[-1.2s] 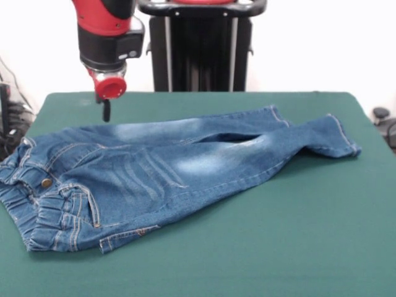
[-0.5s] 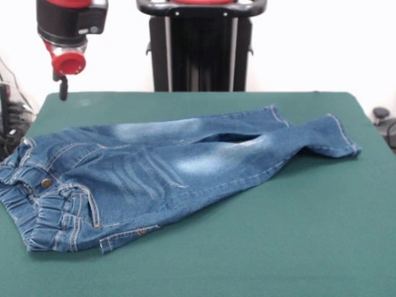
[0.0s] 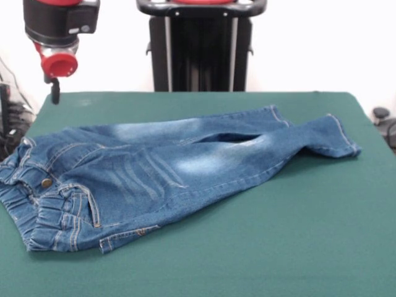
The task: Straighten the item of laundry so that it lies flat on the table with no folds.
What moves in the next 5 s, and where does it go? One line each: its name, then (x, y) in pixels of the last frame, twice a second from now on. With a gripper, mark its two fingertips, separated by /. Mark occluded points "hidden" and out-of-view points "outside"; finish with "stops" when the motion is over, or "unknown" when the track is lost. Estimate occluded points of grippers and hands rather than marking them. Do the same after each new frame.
gripper: (53, 100)/(48, 86) (92, 118)/(86, 103) (152, 127)/(142, 113) (202, 136)/(189, 122) (239, 143)/(225, 129) (268, 132)/(255, 118) (294, 113)/(280, 100) (322, 128)/(307, 115) (317, 149)/(303, 137) stops

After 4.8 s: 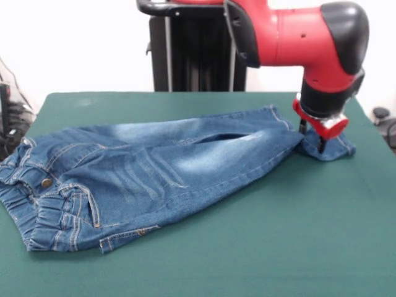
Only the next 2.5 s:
blue denim jeans: (152, 171) (153, 171) (155, 172) (160, 174) (166, 174) (166, 174)
gripper: (317, 151)/(304, 138) (322, 151)/(313, 137) (338, 156)/(331, 141) (355, 162)/(347, 147) (367, 159)/(358, 144) (366, 134)/(353, 120)

